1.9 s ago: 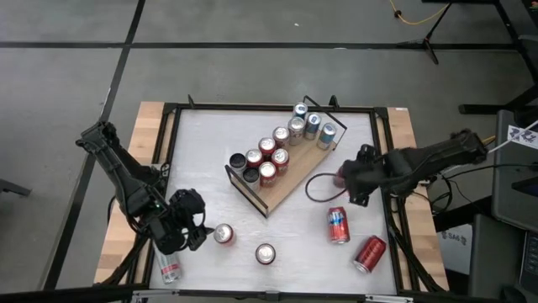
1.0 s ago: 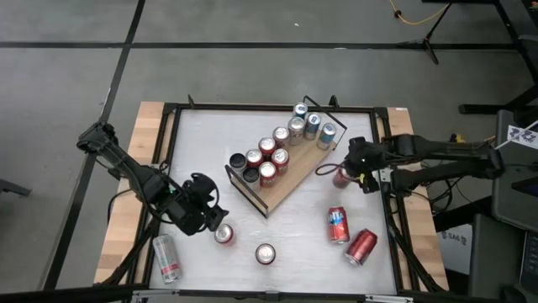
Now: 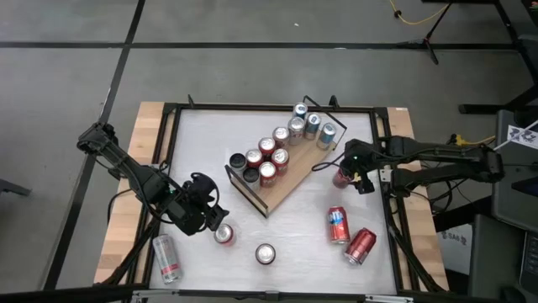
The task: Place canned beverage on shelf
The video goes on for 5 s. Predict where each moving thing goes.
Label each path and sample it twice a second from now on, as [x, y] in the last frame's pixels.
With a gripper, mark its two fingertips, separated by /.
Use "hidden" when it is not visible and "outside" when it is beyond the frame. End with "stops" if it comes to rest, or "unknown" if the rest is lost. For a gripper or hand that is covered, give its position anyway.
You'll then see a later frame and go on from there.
robot's left gripper: [216, 199]/[229, 212] [216, 199]/[229, 212] [216, 199]/[229, 212] [216, 200]/[229, 212] [216, 199]/[229, 212] [216, 199]/[229, 212] [216, 200]/[229, 212] [221, 206]/[232, 222] [223, 218]/[233, 235] [222, 221]/[232, 239] [221, 224]/[230, 243]
robot's right gripper: [348, 183]/[343, 164] [346, 183]/[342, 167] [342, 180]/[346, 164] [339, 169]/[352, 160] stops

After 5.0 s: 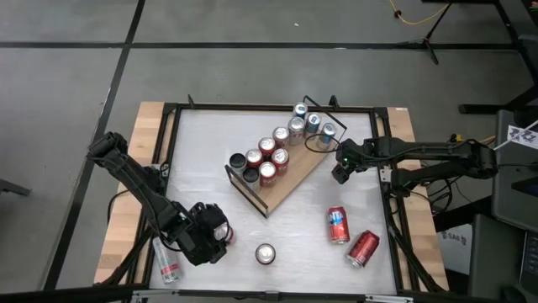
robot's left gripper: [221, 224]/[230, 243] [222, 226]/[232, 244] [223, 223]/[233, 242] [220, 220]/[229, 240] [221, 221]/[230, 241] [220, 218]/[229, 238] [218, 219]/[228, 238] [219, 219]/[229, 238] [221, 220]/[231, 238] [223, 220]/[231, 234] [228, 217]/[235, 232]

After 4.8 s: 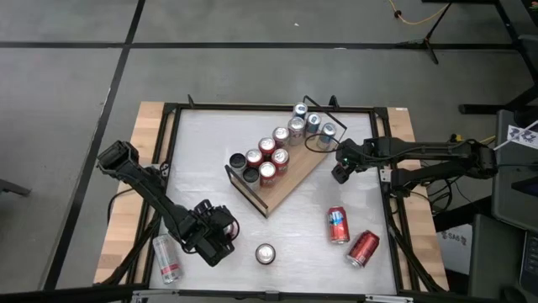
red soda can with silver top: [229, 231] [238, 231] [247, 231] [258, 225] [274, 208] [287, 191] [289, 183] [287, 184] [284, 185] stops
robot's left gripper: [225, 218]/[233, 232] [233, 220]/[238, 235] [243, 223]/[246, 240] [255, 215]/[258, 232] [278, 205]/[278, 223] [291, 176]/[287, 195] [299, 176]/[291, 193] [294, 181]/[286, 195] [289, 182]/[280, 196] stops

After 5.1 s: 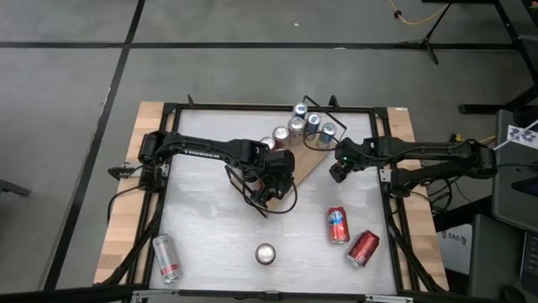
robot's left gripper: [287, 180]/[278, 196] [287, 180]/[277, 196] [288, 179]/[278, 195] [288, 179]/[278, 195] [288, 178]/[278, 195] [288, 178]/[278, 194] [288, 178]/[279, 194] [288, 177]/[278, 195] [289, 174]/[278, 194] [290, 174]/[279, 194] [286, 164]/[277, 187]

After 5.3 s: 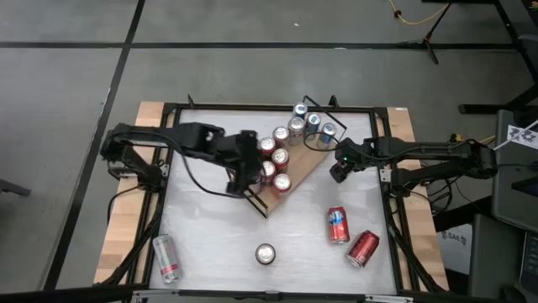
dark maroon soda can: [341, 170] [341, 170] [333, 167] [320, 156] [308, 153] stops
robot's left gripper: [264, 157]/[259, 181] [228, 144]/[231, 170] [225, 156]/[229, 179] [229, 162]/[232, 184] [230, 165]/[233, 187] stops
robot's right gripper: [334, 171]/[349, 160] [335, 169]/[346, 161] [328, 165]/[339, 158] [318, 153]/[330, 145] [302, 153]/[313, 144] [301, 150]/[313, 141] [300, 151]/[312, 141] [299, 151]/[312, 140] [297, 151]/[312, 139] [295, 146]/[310, 131] [302, 181]/[314, 160]

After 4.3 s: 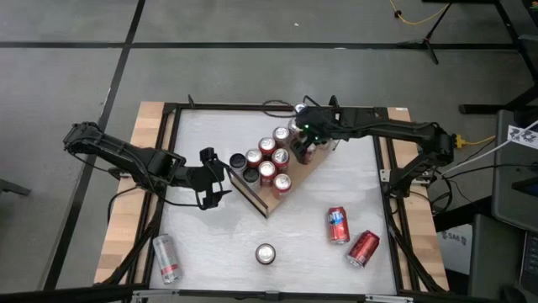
robot's right gripper: [293, 144]/[308, 131] [298, 166]/[312, 147] [314, 193]/[320, 171] [305, 193]/[308, 171] [303, 180]/[306, 159] [303, 171]/[308, 150] [304, 179]/[306, 158] [308, 156]/[312, 133] [308, 169]/[312, 146] [324, 208]/[336, 189] [343, 244]/[362, 229]

